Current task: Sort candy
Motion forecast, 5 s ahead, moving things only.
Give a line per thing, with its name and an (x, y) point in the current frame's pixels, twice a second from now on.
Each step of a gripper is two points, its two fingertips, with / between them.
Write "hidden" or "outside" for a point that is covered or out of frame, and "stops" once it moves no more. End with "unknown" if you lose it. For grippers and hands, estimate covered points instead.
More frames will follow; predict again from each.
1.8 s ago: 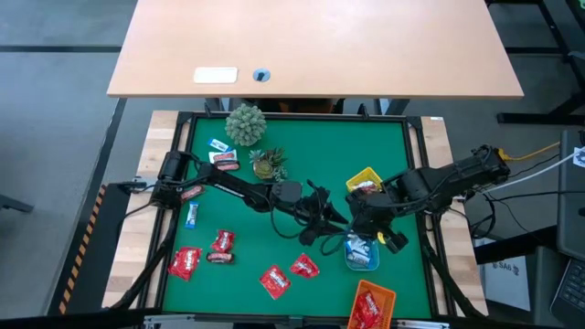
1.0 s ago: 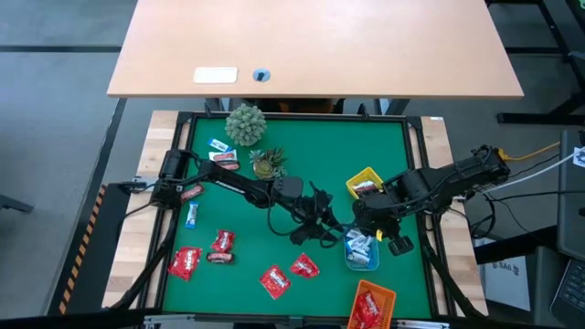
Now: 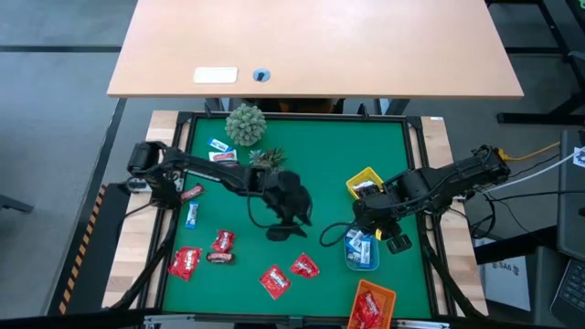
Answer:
red Skittles packet: (274, 281) (274, 281) (274, 281) (274, 281) (275, 283) (277, 278) (279, 274) (281, 269) hidden hidden (278, 268)
robot's left gripper: (311, 227)/(306, 237) (299, 238)/(294, 249) (260, 252)/(255, 263) (278, 271)/(271, 282) (280, 276)/(272, 285) (275, 268)/(271, 274) (276, 265)/(275, 266) (282, 258)/(278, 265) (282, 252)/(275, 265) (277, 253)/(271, 266) (272, 266)/(264, 278)

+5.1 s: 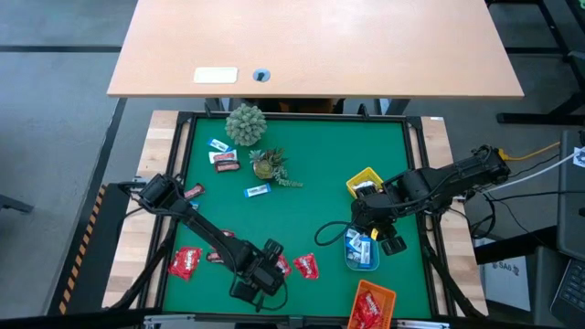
red Skittles packet: (278, 268) (279, 268) (283, 262) (289, 256) (312, 237) (324, 232) (335, 235) (354, 257) (373, 286) hidden (371, 310)
robot's left gripper: (273, 267)/(265, 279) (274, 262)/(266, 274) (280, 256)/(277, 262) (281, 254)/(281, 254) (301, 238)/(301, 238) (327, 232)/(327, 232) (331, 232)/(331, 232) (335, 212)/(335, 217) stops
robot's right gripper: (370, 237)/(365, 228) (370, 237)/(365, 228) (370, 237)/(365, 228) (366, 239)/(361, 229) (354, 240)/(349, 230) (343, 234)/(338, 224) (342, 232)/(341, 231) (359, 258)/(359, 258) (378, 291)/(378, 291) (379, 304)/(379, 304) (378, 300)/(378, 300)

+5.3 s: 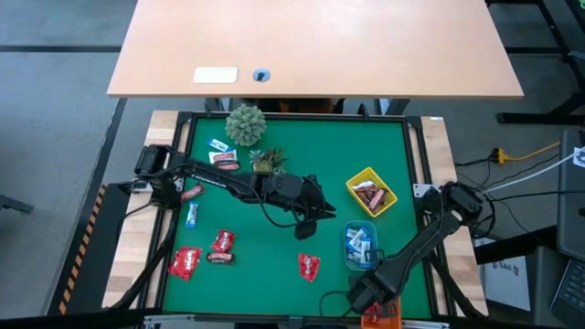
red Skittles packet: (373, 306) (376, 296) stops
robot's left gripper: (335, 211)/(335, 216) (332, 204)/(332, 208) (327, 204)/(327, 209) (322, 208)/(321, 212) (301, 188)/(301, 193) (277, 174)/(277, 179) (276, 174)/(276, 180) (276, 169)/(276, 175) (277, 168)/(278, 173) (277, 165)/(278, 170) (276, 158)/(278, 163)
robot's right gripper: (378, 285)/(378, 285) (371, 281)/(371, 278) (373, 286)/(372, 280) (376, 280)/(375, 275) (354, 255)/(353, 250) (331, 250)/(323, 237) (317, 258)/(301, 249) (315, 266)/(299, 260) (316, 262)/(299, 259) (314, 265)/(298, 262) (316, 258)/(300, 255)

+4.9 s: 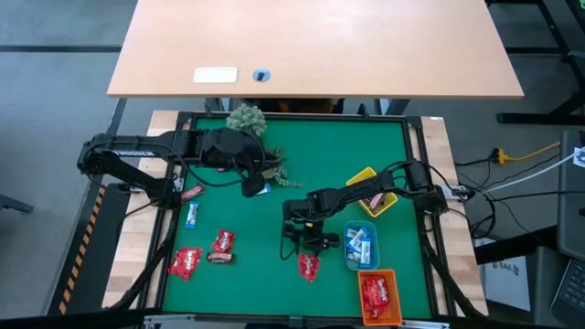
robot's left gripper: (276, 159)/(278, 164) (276, 157)/(277, 163) (276, 157)/(277, 162) (276, 158)/(277, 163) (276, 158)/(277, 164) (276, 159)/(277, 164) (276, 159)/(277, 164) (276, 159)/(277, 164) (276, 159)/(277, 164) (267, 167)/(267, 173) (248, 184)/(248, 190)
robot's right gripper: (314, 259)/(297, 255) (320, 258)/(303, 254) (313, 250)/(297, 245) (311, 252)/(295, 247) (307, 256)/(292, 251) (306, 257)/(291, 250) (304, 257)/(289, 249) (312, 269)/(296, 262) (311, 268)/(300, 263) (308, 263)/(304, 260) (321, 290)/(319, 286)

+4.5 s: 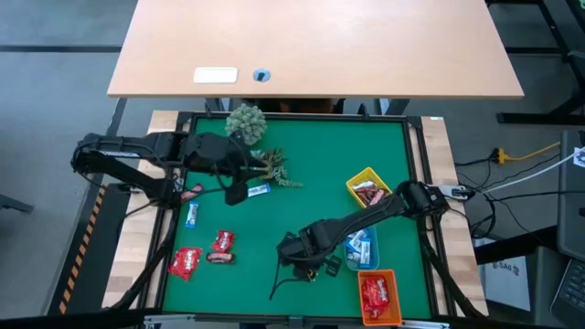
red Skittles packet: (223, 241) (223, 241) (223, 241) (223, 241) (223, 241) (223, 241) (223, 241) (223, 241) (224, 240) (233, 241) (253, 237)
robot's left gripper: (267, 167)/(267, 173) (248, 184)/(248, 190) (247, 189)/(247, 195) (247, 189)/(247, 195) (245, 197)/(243, 204) (227, 212)/(227, 225) (225, 222)/(224, 234) (222, 225)/(220, 236) (223, 227)/(222, 232) (231, 233)/(231, 233) (254, 227)/(254, 227)
robot's right gripper: (308, 263)/(304, 260) (321, 290)/(319, 286) (366, 308)/(364, 302) (382, 323)/(379, 311) (380, 324)/(376, 305) (376, 324)/(373, 304) outside/(353, 312) outside/(345, 311) (338, 324)/(338, 305) (315, 294)/(319, 277) (280, 252)/(286, 237)

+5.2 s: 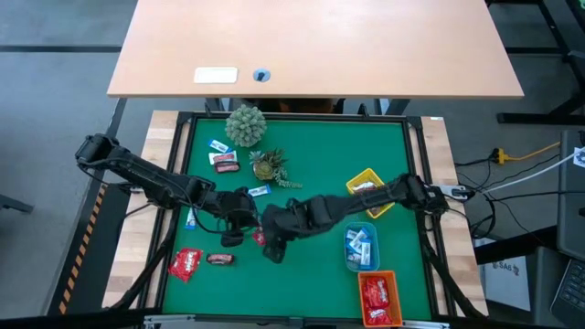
red Skittles packet: (261, 236) (264, 235) (267, 235) (269, 236) (281, 251) (315, 284) hidden hidden hidden hidden hidden
robot's left gripper: (258, 226)/(258, 226) (264, 225)/(264, 225) (265, 226)/(265, 226) (265, 226)/(265, 226) (265, 224)/(264, 229) (265, 224)/(264, 230) (265, 224)/(264, 230) (265, 224)/(264, 230) (264, 225)/(263, 231) (233, 249)/(229, 256) (226, 246)/(219, 260)
robot's right gripper: (267, 242)/(275, 228) (264, 242)/(271, 229) (266, 235)/(269, 231) (268, 233)/(268, 232) (273, 249)/(273, 249) (317, 284)/(317, 284) (367, 306)/(367, 306) (370, 309)/(370, 309) (363, 307)/(365, 297) (360, 307)/(363, 291) (351, 315)/(354, 299)

